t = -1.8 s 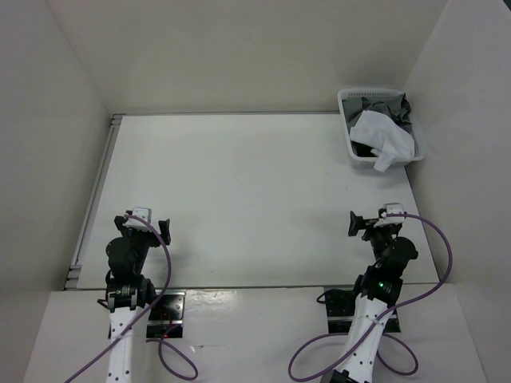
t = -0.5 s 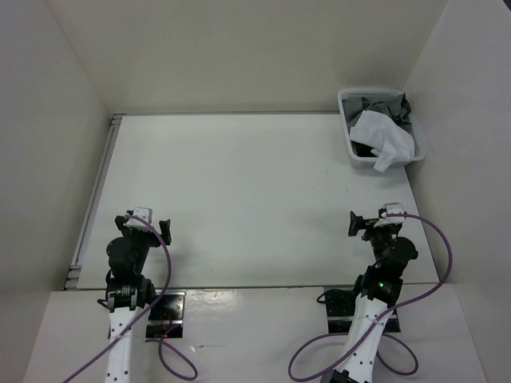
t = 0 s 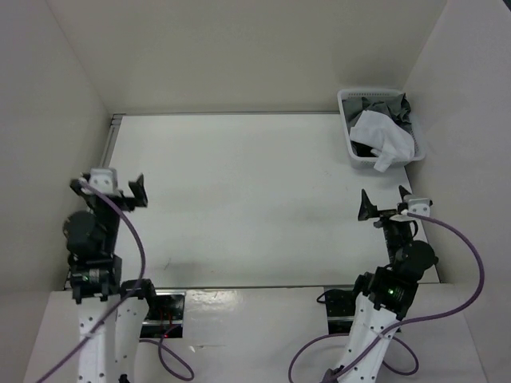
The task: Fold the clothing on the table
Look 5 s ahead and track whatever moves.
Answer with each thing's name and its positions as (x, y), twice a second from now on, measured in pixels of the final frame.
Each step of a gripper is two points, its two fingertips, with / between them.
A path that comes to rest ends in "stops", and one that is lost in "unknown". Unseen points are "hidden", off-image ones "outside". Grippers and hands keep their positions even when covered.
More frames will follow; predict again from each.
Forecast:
white cloth garment: (383, 139) (383, 139) (383, 139) (383, 139) (383, 139) (380, 134) (369, 117) (284, 158) (251, 180) stops
robot's left gripper: (106, 172)/(141, 173) (87, 123)/(121, 123) (113, 173)/(143, 170) (138, 145)/(165, 146) (156, 147)/(181, 150) (157, 147)/(182, 151) (159, 146)/(179, 150) (161, 146)/(183, 152) (178, 174)/(195, 177) (189, 179)/(204, 180) (187, 182)/(202, 182)
robot's right gripper: (364, 188)/(398, 185) (402, 134)/(437, 138) (361, 168)/(391, 163) (348, 168)/(376, 164) (361, 152)/(389, 146) (392, 146)/(402, 144) (389, 94)/(389, 94) (304, 149)/(323, 129) (312, 172)/(334, 158) (308, 173)/(331, 161) (288, 192)/(305, 180)

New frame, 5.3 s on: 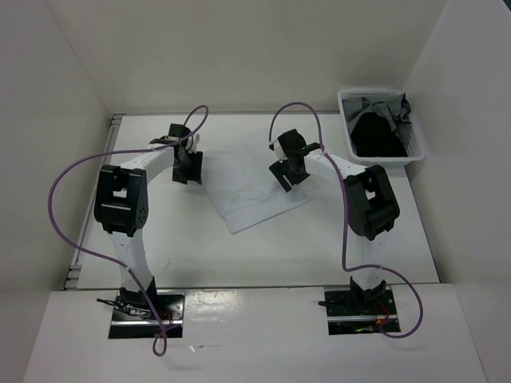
white cloth garment: (251, 180) (251, 180) (253, 183) (257, 189) (259, 195) stops
robot's left gripper: (188, 183)/(201, 183) (196, 181)/(208, 181) (205, 178)/(208, 178) (210, 174)/(210, 174) (218, 174)/(218, 174) (196, 168)/(209, 170) (191, 148)/(208, 149) (203, 150)/(214, 150) (208, 160)/(216, 160) (216, 154)/(222, 155) (220, 156)/(224, 157)
robot's right gripper: (289, 188)/(305, 177) (289, 192)/(306, 180) (296, 192)/(299, 190) (299, 204)/(299, 204) (290, 225)/(290, 224) (293, 228)/(303, 219) (298, 183)/(320, 171) (303, 161)/(324, 155) (301, 161)/(320, 156) stops

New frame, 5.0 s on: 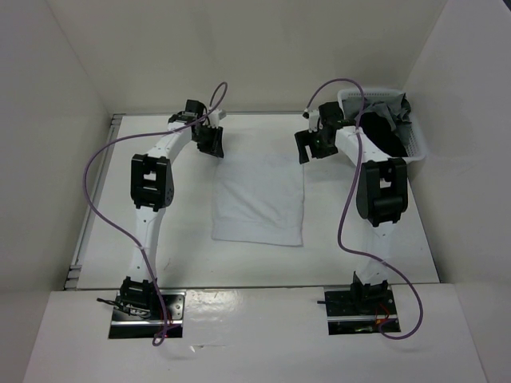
white cloth garment: (259, 199) (259, 199) (259, 199) (259, 199) (259, 199) (259, 199) (257, 192) (254, 180) (253, 171) (253, 175) (253, 181)
robot's left gripper: (219, 156)/(224, 157) (224, 157)/(224, 157) (224, 157)/(224, 157) (223, 157)/(223, 157) (223, 157)/(223, 157) (223, 158)/(223, 158) (222, 158)/(222, 158) (215, 144)/(215, 144) (216, 130)/(216, 130) (218, 134)/(218, 134) (214, 148)/(214, 148)
robot's right gripper: (300, 162)/(320, 157) (297, 162)/(315, 157) (296, 163)/(308, 160) (296, 160)/(303, 158) (295, 158)/(301, 157) (295, 159)/(301, 157) (298, 159)/(298, 159) (299, 145)/(299, 145) (301, 142)/(301, 142) (303, 146)/(303, 146) (303, 148)/(303, 148)

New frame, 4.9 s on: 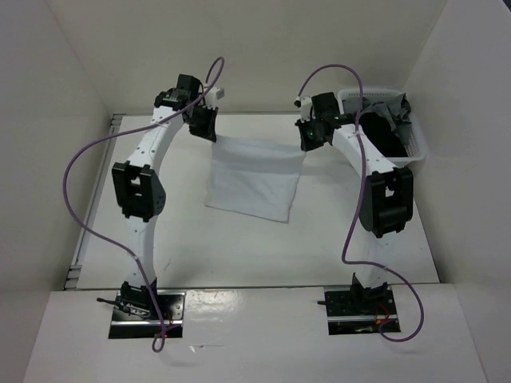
white cloth garment: (254, 178) (251, 192) (249, 192) (247, 195) (244, 200) stops
robot's left gripper: (216, 140)/(216, 140) (208, 169)/(208, 169) (206, 169)/(206, 169) (204, 175)/(204, 175) (198, 182)/(201, 183) (188, 188)/(194, 190) (139, 177)/(161, 177) (117, 193)/(142, 187) stops
robot's right gripper: (303, 148)/(303, 148) (289, 165)/(289, 165) (287, 182)/(287, 182) (281, 199)/(281, 199) (277, 214)/(279, 211) (278, 232)/(280, 227) (257, 211)/(268, 192) (248, 213)/(258, 195) (239, 219)/(248, 201) (234, 230)/(242, 212) (231, 243)/(237, 224)

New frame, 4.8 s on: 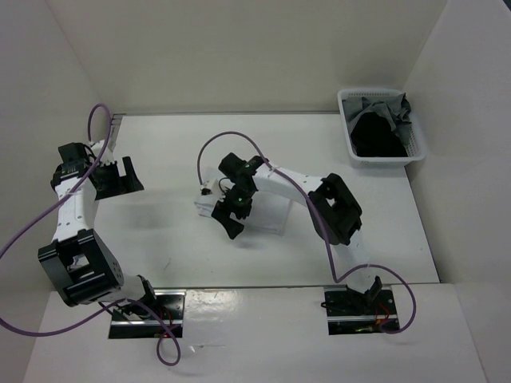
white cloth garment: (244, 202) (244, 202) (244, 202) (244, 202) (245, 201) (244, 195) (242, 189) stops
robot's left gripper: (118, 193)/(142, 187) (137, 186)/(160, 186) (180, 184)/(200, 190) (193, 191)/(212, 200) (189, 195)/(209, 203) (189, 196)/(210, 204) (192, 197)/(212, 204) (199, 200)/(218, 208) (200, 205)/(219, 214) (188, 183)/(207, 188) (204, 178)/(216, 179)
robot's right gripper: (231, 238)/(237, 220) (235, 228)/(243, 206) (275, 210)/(292, 193) (276, 211)/(293, 195) (281, 216)/(299, 201) (282, 205)/(301, 190) (282, 185)/(301, 171) (283, 181)/(301, 166) (285, 181)/(304, 166) (291, 180)/(311, 164) (298, 192)/(318, 177)

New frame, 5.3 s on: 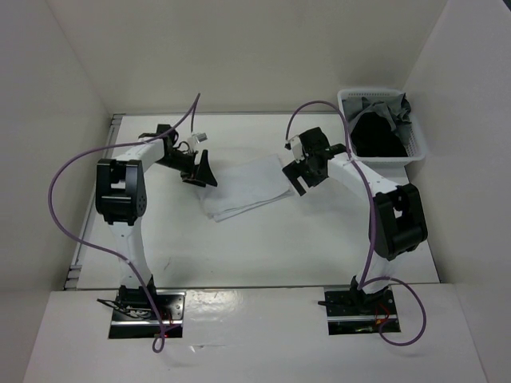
robot's left gripper: (206, 185)/(217, 184) (205, 190)/(215, 188) (181, 170)/(197, 174) (171, 186)/(190, 187) (172, 190)/(190, 190) (173, 191)/(191, 192) (174, 192)/(191, 192) (175, 193)/(192, 193) (183, 195)/(196, 194) (192, 181)/(201, 180) (196, 177)/(203, 176)
robot's right gripper: (300, 191)/(320, 177) (300, 192)/(320, 178) (291, 181)/(309, 169) (281, 178)/(291, 173) (289, 178)/(298, 175) (286, 181)/(294, 178) (282, 179)/(289, 176) (284, 179)/(285, 179) (285, 182)/(285, 182) (292, 188)/(292, 188) (293, 187)/(293, 187)

